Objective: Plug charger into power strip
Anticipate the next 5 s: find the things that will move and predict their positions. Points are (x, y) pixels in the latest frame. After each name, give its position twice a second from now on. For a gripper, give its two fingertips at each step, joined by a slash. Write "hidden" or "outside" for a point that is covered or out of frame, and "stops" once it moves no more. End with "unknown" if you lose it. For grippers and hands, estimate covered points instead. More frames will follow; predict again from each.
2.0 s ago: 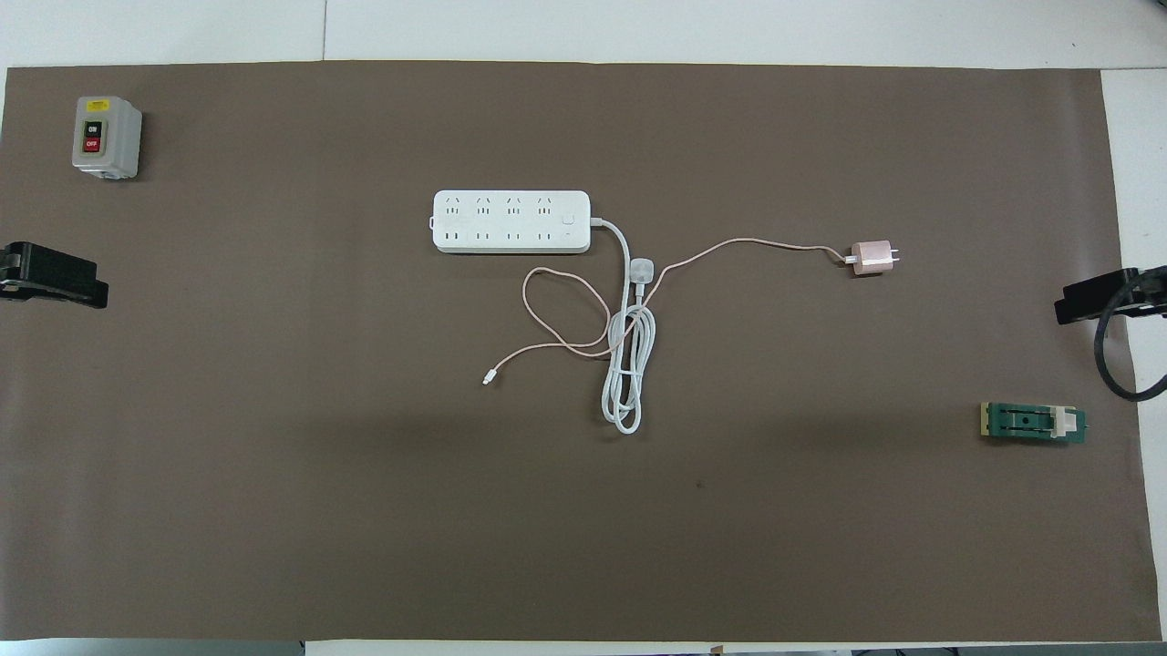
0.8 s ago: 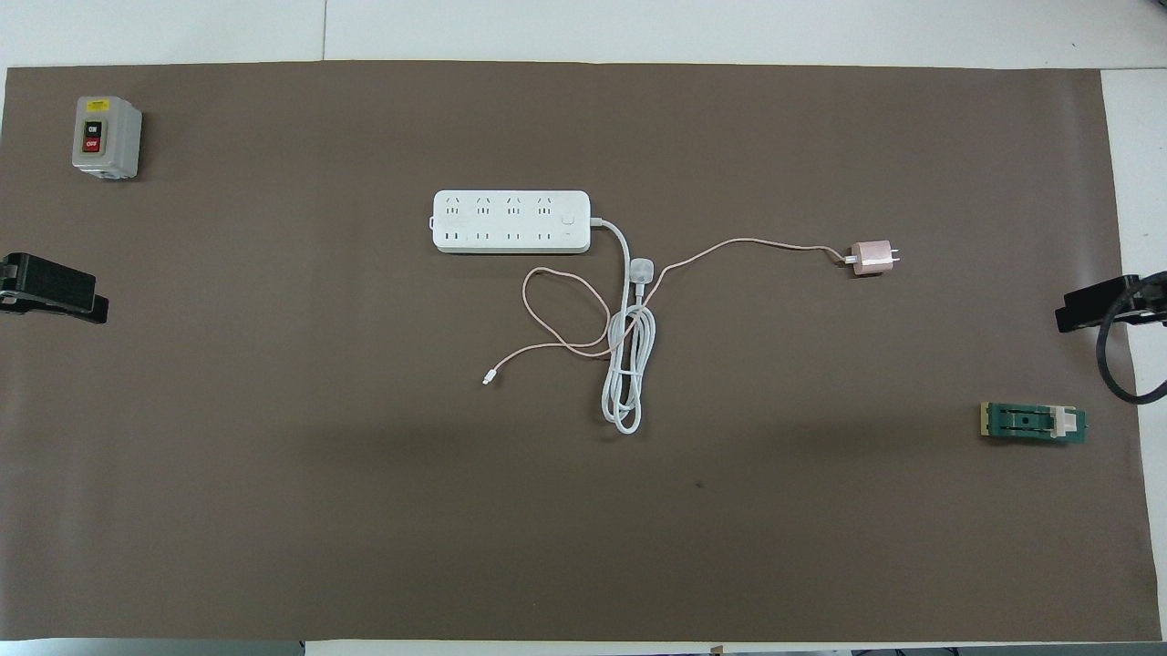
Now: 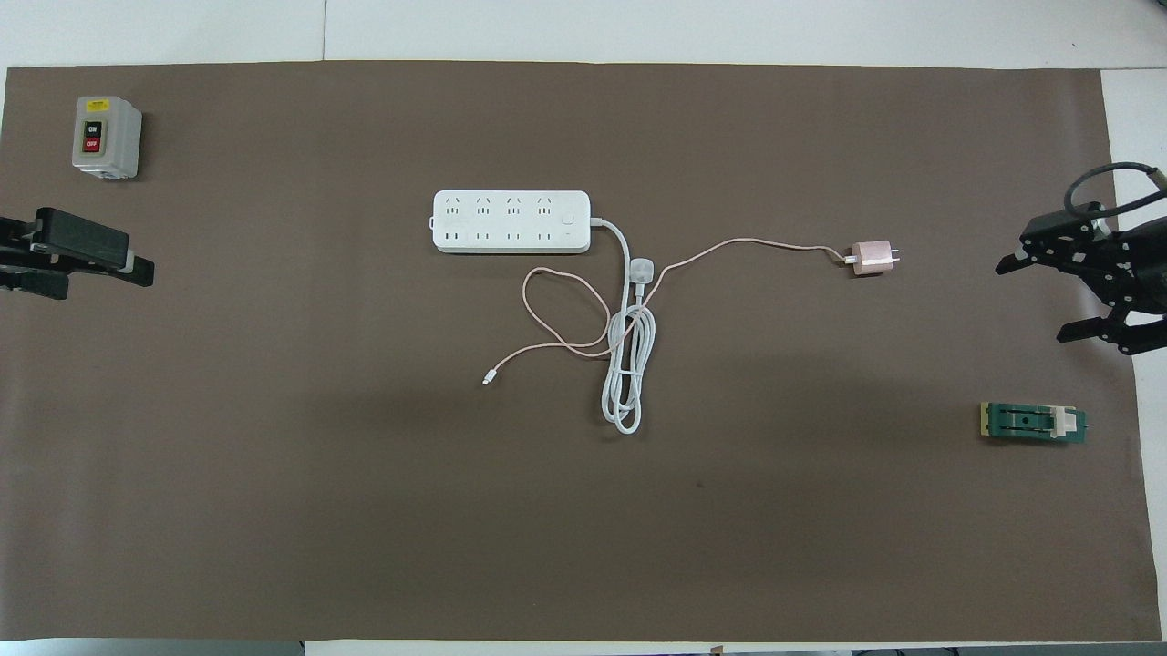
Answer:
pink charger with cable: (872, 257) (872, 257) (872, 257) (872, 257) (872, 257) (871, 251) (854, 233) (797, 201) (733, 188) (574, 197) (477, 203)
robot's left gripper: (165, 269)/(88, 283) (302, 199)/(270, 233) (335, 129)/(344, 177) (413, 164)/(425, 199) (431, 192)/(444, 223) (437, 184)/(455, 218) stops
robot's right gripper: (1052, 328)/(999, 263) (966, 310)/(946, 240) (924, 303)/(910, 240) (899, 289)/(887, 228) (883, 277)/(874, 216) (869, 276)/(861, 223) (865, 261)/(861, 230) (812, 228)/(808, 195) (680, 189)/(678, 153) (521, 217)/(519, 178) (476, 228)/(475, 189)

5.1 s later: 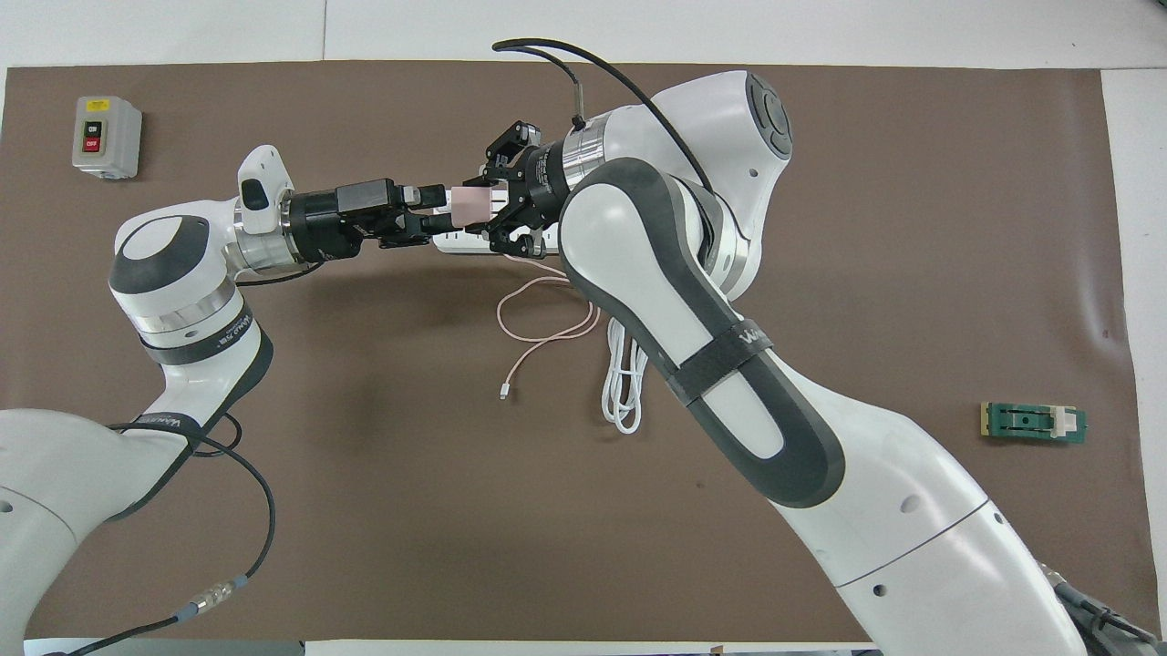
pink charger with cable: (470, 204) (463, 208) (465, 207) (466, 205) (454, 201) (404, 195) (273, 211) (208, 221) (145, 231) (198, 220) (303, 193)
robot's left gripper: (442, 193)/(458, 217) (445, 199)/(460, 219) (456, 202)/(466, 216) (464, 206)/(469, 211) (454, 200)/(457, 204) (391, 195)/(390, 202) (273, 209)/(260, 219) (194, 230)/(174, 238) (142, 227)/(118, 237) (216, 202)/(192, 216) (316, 184)/(300, 204)
robot's right gripper: (473, 228)/(471, 189) (466, 231)/(464, 192) (466, 230)/(464, 191) (469, 228)/(467, 189) (494, 220)/(494, 145) (636, 151)/(643, 69) (778, 142)/(786, 56) (899, 203)/(867, 125) (1042, 215)/(969, 178) outside/(1090, 262) outside/(1085, 317)

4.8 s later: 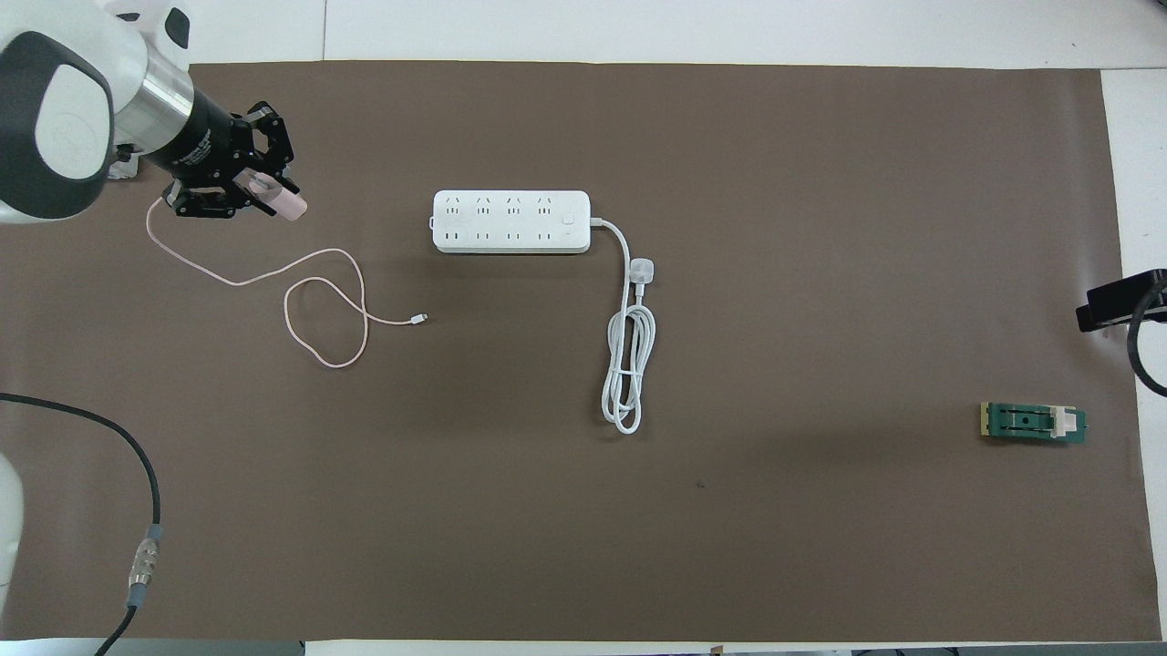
pink charger with cable: (279, 197) (354, 184) (416, 197) (438, 214) (443, 224) (444, 227) (445, 230) (445, 230) (445, 230) hidden hidden
robot's left gripper: (290, 188)/(270, 206) (358, 173)/(349, 195) (417, 186)/(414, 208) (438, 200)/(436, 221) (445, 214)/(443, 235) stops
robot's right gripper: outside/(1088, 318) outside/(1084, 298) outside/(1070, 293) stops

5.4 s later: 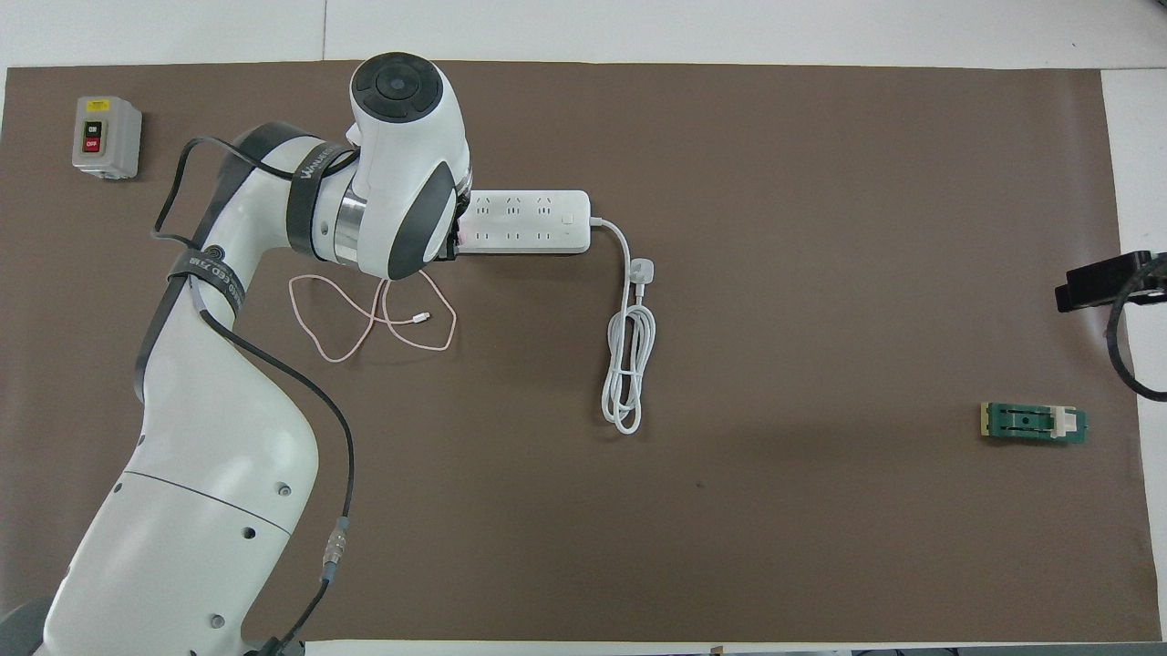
robot's left gripper: (450, 219)/(451, 240) (422, 186)/(422, 234) (322, 140)/(301, 210) (172, 138)/(118, 204) (71, 181)/outside (43, 209)/outside (42, 214)/outside (30, 257)/outside (43, 275)/outside (48, 272)/outside outside

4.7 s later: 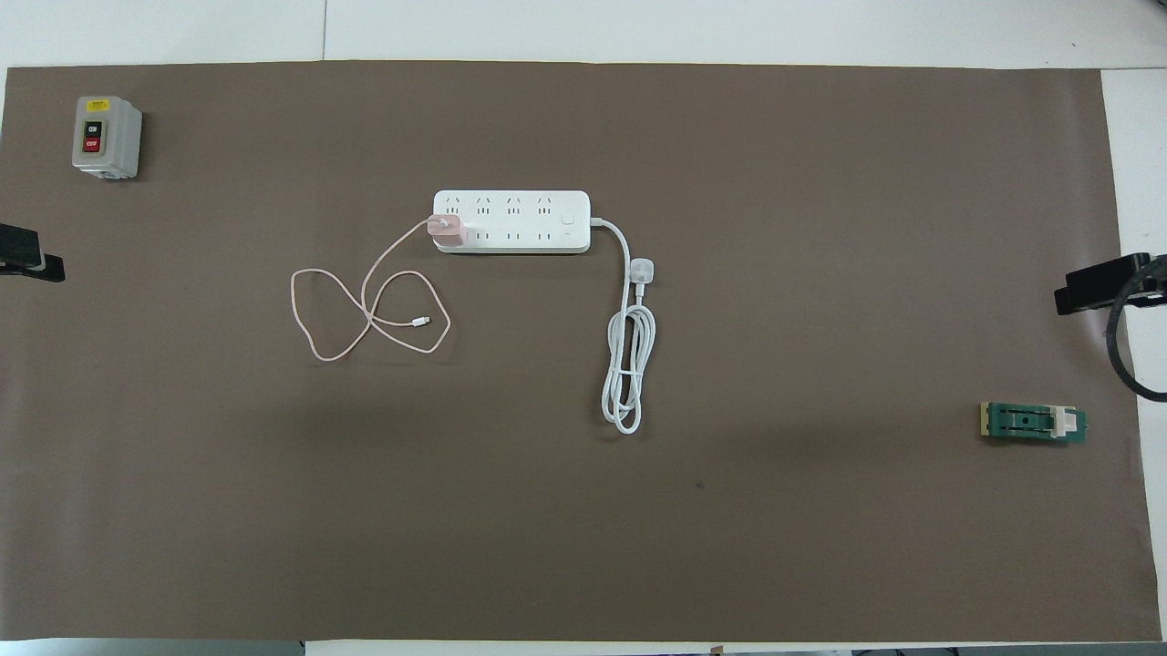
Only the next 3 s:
robot's left gripper: (50, 270)/outside outside outside (11, 259)/outside (32, 264)/outside (92, 283)/outside (154, 295)/(54, 297)

